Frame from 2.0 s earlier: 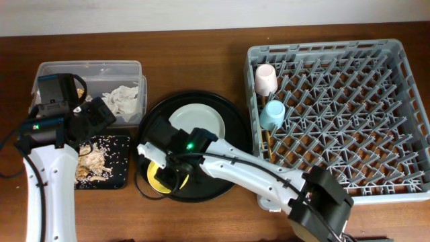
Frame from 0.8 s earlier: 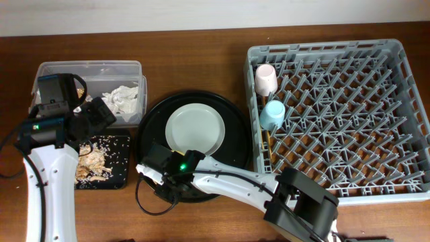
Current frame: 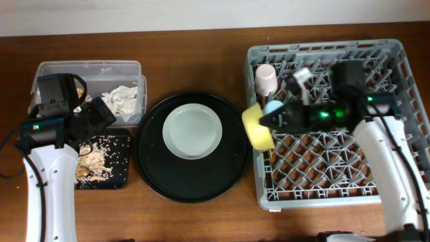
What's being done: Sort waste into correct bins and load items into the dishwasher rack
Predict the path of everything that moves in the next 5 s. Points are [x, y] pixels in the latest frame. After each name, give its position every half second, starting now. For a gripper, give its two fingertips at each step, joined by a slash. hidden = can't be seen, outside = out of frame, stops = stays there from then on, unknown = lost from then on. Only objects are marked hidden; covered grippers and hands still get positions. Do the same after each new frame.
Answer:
yellow bowl: [258, 128] [284, 138] [273, 138] [275, 132] [280, 145] [283, 152] stops
pale grey plate: [192, 131] [192, 131] [192, 131] [192, 131] [192, 131] [192, 131] [192, 131] [195, 123] [221, 89] [302, 72] [302, 72]
robot's right gripper: [259, 122]/[259, 122] [294, 133]/[294, 133] [281, 132]/[281, 132] [281, 130]/[281, 130] [286, 136]/[288, 139] [307, 116]/[318, 118] [212, 127]/[238, 116] [216, 122]/[221, 120] [278, 52]/[278, 52] [330, 61]/[330, 61] [306, 64]/[319, 60]

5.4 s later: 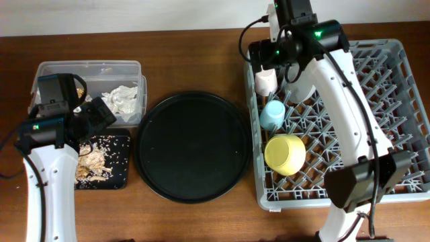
robot's left gripper: [68, 135]/[103, 112] [68, 135]/[103, 112] [68, 136]/[103, 113] [68, 135]/[102, 112] [68, 135]/[102, 112] [68, 135]/[102, 112] [59, 186]/[103, 165] [106, 150]/[139, 145] [103, 153]/[143, 153] [98, 156]/[136, 151] [98, 156]/[136, 151]
robot's right gripper: [253, 59]/[287, 52] [252, 57]/[286, 50] [337, 127]/[387, 121] [302, 145]/[335, 146] [303, 147]/[340, 144] stops

